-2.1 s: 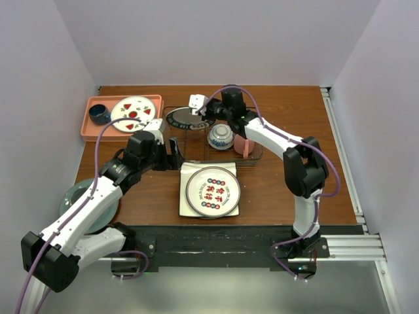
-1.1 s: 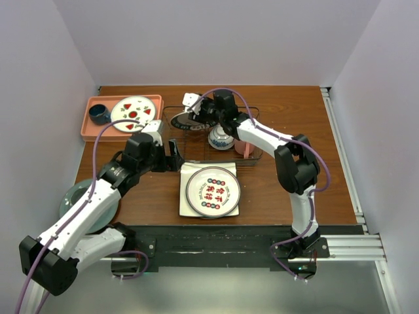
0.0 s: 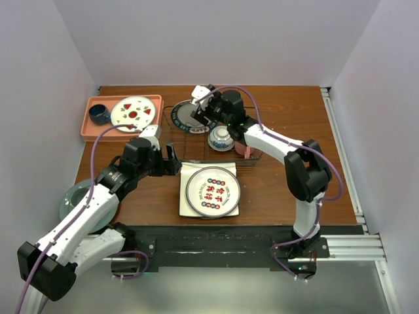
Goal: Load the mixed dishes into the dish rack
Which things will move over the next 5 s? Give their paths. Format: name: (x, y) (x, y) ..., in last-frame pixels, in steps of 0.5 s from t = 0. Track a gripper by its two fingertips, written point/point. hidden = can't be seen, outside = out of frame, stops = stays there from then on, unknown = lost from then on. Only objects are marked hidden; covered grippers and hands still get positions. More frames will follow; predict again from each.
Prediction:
white round plate with red characters: (213, 192) (213, 192) (213, 192) (213, 192) (213, 192) (214, 195) (218, 203) (220, 204) (221, 203) (224, 200) (230, 189)
robot's left gripper: (160, 164)/(180, 164) (158, 163)/(180, 164) (153, 161)/(175, 162) (159, 164)/(180, 166) (177, 181)/(187, 183) (187, 185)/(191, 185) (195, 187)/(195, 187) (198, 187)/(198, 187) (199, 187)/(199, 187) (198, 187)/(200, 188) (192, 185)/(200, 186)
robot's right gripper: (194, 112)/(204, 95) (197, 104)/(211, 86) (215, 124)/(235, 115) (228, 153)/(247, 150) (231, 182)/(246, 181) (232, 186)/(243, 186) (233, 190)/(243, 190) (230, 196)/(240, 197) (234, 203)/(238, 203) (239, 199)/(241, 199) (245, 191)/(248, 191)

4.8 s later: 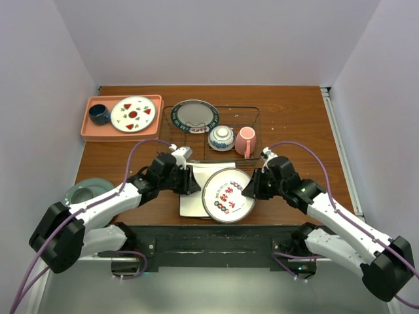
white round plate with red characters: (228, 195) (232, 175) (217, 126) (200, 97) (193, 100) (191, 113) (190, 119) (189, 122) (190, 123) (190, 121) (191, 117)
robot's left gripper: (194, 187)/(200, 188) (184, 173)/(202, 178) (176, 172)/(196, 178) (158, 170)/(180, 171) (157, 155)/(179, 155) (162, 156)/(183, 156) (158, 159)/(180, 160) stops
robot's right gripper: (243, 193)/(246, 193) (248, 173)/(248, 173) (237, 124)/(238, 123) (214, 87)/(214, 86) (202, 102)/(202, 101) (198, 107)/(199, 106) (196, 116)/(196, 115) (194, 116)/(194, 115) (196, 115)/(196, 114) (199, 111)/(203, 101) (199, 110)/(206, 98)

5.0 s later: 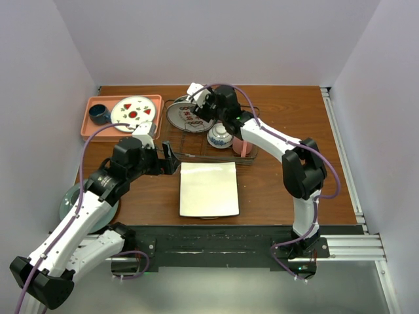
white square plate: (209, 190) (209, 190) (209, 190) (209, 190) (209, 190) (209, 190) (209, 190) (209, 191) (211, 192) (217, 193) (217, 193)
robot's left gripper: (158, 160)/(179, 161) (158, 160)/(179, 161) (158, 161)/(180, 162) (161, 161)/(182, 163) (165, 169)/(185, 171) (172, 182)/(188, 182) (177, 184)/(189, 184) (184, 184)/(186, 185) (187, 187)/(189, 187) (192, 187)/(193, 187) (198, 183)/(198, 183)
robot's right gripper: (200, 109)/(207, 97) (203, 105)/(212, 94) (202, 112)/(212, 98) (209, 111)/(223, 99) (229, 153)/(250, 148) (229, 181)/(245, 180) (227, 183)/(241, 183) (234, 187)/(237, 187) (241, 188)/(241, 188) (246, 188)/(246, 188) (244, 185)/(253, 187)

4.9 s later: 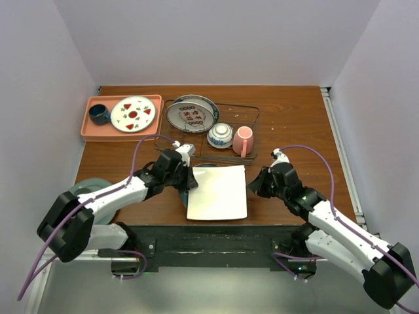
white square plate: (217, 193) (217, 193) (217, 193) (219, 192) (222, 190) (227, 187) (233, 184) (234, 173) (227, 152) (213, 121) (199, 102)
robot's left gripper: (196, 184)/(196, 184) (200, 182)/(200, 182) (202, 182)/(202, 182) (203, 182)/(205, 182) (190, 180)/(205, 184) (188, 176)/(204, 181) (186, 176)/(203, 180) (181, 173)/(199, 177) (168, 166)/(187, 167) (163, 155)/(182, 156) (162, 150)/(182, 150)
robot's right gripper: (248, 186)/(250, 186) (236, 187)/(248, 189) (236, 193)/(239, 194) (240, 190)/(240, 190) (243, 186)/(244, 186) (247, 183)/(248, 183) (252, 179)/(253, 179) (254, 169)/(254, 169) (247, 138)/(248, 138) (222, 102)/(223, 101) (197, 77)/(197, 76)

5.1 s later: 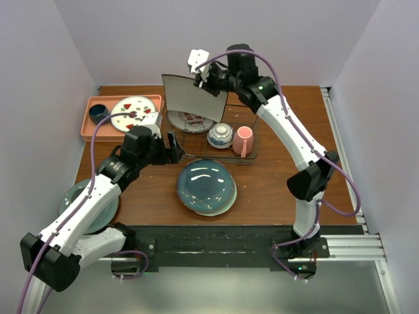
green-rimmed round plate: (195, 112) (195, 112) (195, 112) (192, 109) (190, 107) (189, 106) (189, 106) (190, 107) (190, 107) (189, 104) (188, 102)
white round plate with red characters: (191, 117) (191, 117) (191, 117) (188, 114) (186, 112) (185, 111) (185, 111) (186, 112) (186, 111) (185, 109) (183, 107)
white square plate: (194, 98) (194, 105) (187, 110) (183, 109) (179, 108) (178, 109) (179, 110) (184, 113) (186, 115) (183, 112) (181, 109)
wire dish rack: (209, 132) (209, 132) (209, 132) (206, 129) (203, 128) (202, 126) (202, 126) (203, 127) (202, 126) (201, 125) (200, 124)
blue and white bowl: (220, 135) (220, 135) (220, 135) (217, 134) (214, 132) (213, 131) (213, 131) (216, 129) (218, 127) stops
pink mug: (243, 141) (243, 141) (243, 141) (238, 140) (235, 139) (233, 139) (233, 139) (233, 139) (232, 139) stops
robot's left gripper: (163, 152)/(183, 152) (164, 153)/(184, 153) (166, 153)/(185, 153) (166, 153)/(185, 153) (163, 153)/(183, 152) (152, 143)/(173, 141) stops
robot's right gripper: (195, 81)/(195, 81) (193, 90)/(193, 89) (186, 94)/(186, 93) (181, 94)/(181, 93) (177, 94)/(177, 94) (178, 96)/(178, 95) (180, 97)/(180, 96) (181, 97)/(182, 96) (185, 102)/(185, 101) (181, 100)/(181, 99) (177, 96)/(180, 91)

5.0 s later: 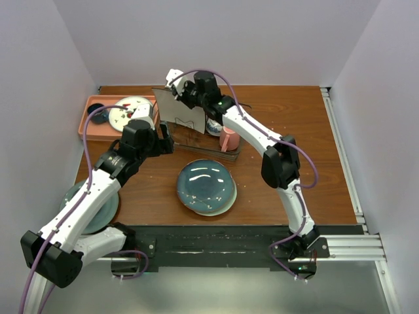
green-rimmed round plate: (188, 102) (188, 102) (188, 102) (188, 102) (188, 102) (189, 102) (192, 104) (194, 107) stops
white round plate with red characters: (183, 107) (183, 107) (183, 107) (183, 107) (183, 107) (184, 107) (187, 109) (190, 111) stops
white square plate: (181, 109) (181, 109) (181, 109) (181, 109) (181, 109) (182, 110) (186, 112) (189, 114) stops
wire dish rack: (200, 124) (200, 124) (200, 124) (200, 124) (200, 124) (201, 123) (204, 125) (208, 127) stops
blue and white bowl: (217, 124) (217, 124) (217, 124) (217, 124) (217, 124) (218, 123) (222, 123) (225, 124) stops
pink mug: (230, 137) (230, 137) (230, 137) (230, 137) (230, 137) (231, 135) (236, 134) (241, 134) stops
robot's left gripper: (150, 143)/(172, 141) (151, 143)/(172, 141) (151, 143)/(173, 141) (155, 147)/(176, 146) (165, 153)/(184, 152) (163, 171)/(181, 170) (165, 184)/(182, 182) (175, 186)/(183, 185) (180, 184)/(182, 184) (184, 184)/(185, 183) (189, 186)/(190, 186)
robot's right gripper: (178, 96)/(180, 93) (176, 99)/(185, 85) (178, 92)/(192, 73) (193, 103)/(213, 89) (231, 144)/(241, 143) (241, 146)/(244, 146) (253, 141)/(253, 141) (255, 140)/(268, 143) (249, 138)/(267, 141) (238, 178)/(251, 177) (234, 183)/(244, 183)

